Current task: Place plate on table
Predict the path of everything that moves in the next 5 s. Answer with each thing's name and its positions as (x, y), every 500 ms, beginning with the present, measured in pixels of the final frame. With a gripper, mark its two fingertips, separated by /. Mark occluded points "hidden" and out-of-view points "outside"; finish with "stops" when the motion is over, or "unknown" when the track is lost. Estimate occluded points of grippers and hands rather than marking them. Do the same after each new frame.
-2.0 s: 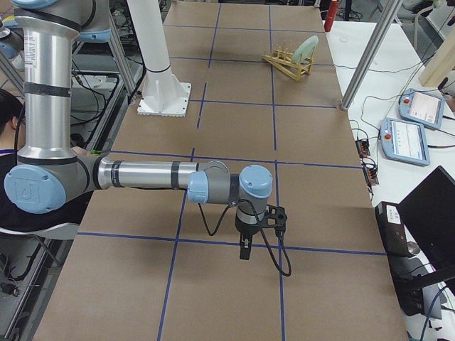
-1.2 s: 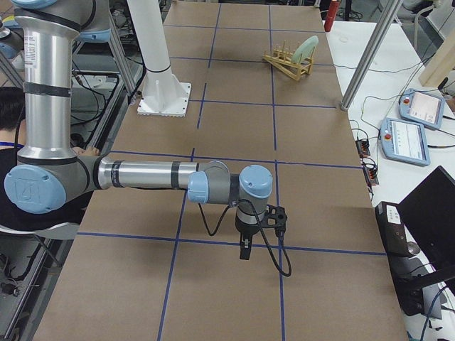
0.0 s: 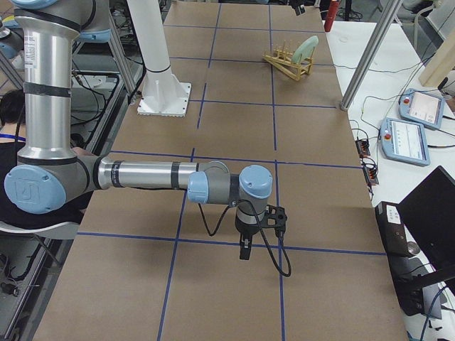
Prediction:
pale green plate: (305, 50) (305, 50) (305, 49) (306, 49) (307, 48) (309, 43) (312, 33) (308, 23) (297, 18) (287, 24) (278, 38)
robot's left gripper: (295, 19)/(300, 17) (302, 31)/(307, 28) (304, 42)/(309, 38) (306, 45)/(310, 43) (308, 45)/(308, 45) (310, 41)/(310, 41) (314, 26)/(315, 26) (311, 15)/(311, 14) (299, 8)/(299, 8) (279, 33)/(279, 33) (263, 53)/(263, 54)

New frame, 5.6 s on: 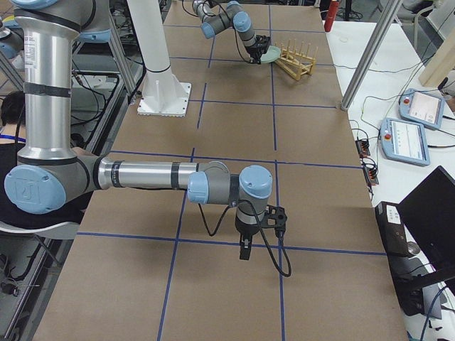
pale green plate: (267, 55) (258, 70) stops
robot's left gripper: (255, 68)/(255, 69) (248, 77)/(248, 78) (255, 68)/(249, 80) (276, 44)/(268, 55) (289, 21)/(280, 30) (283, 4)/(277, 10) outside outside outside stops

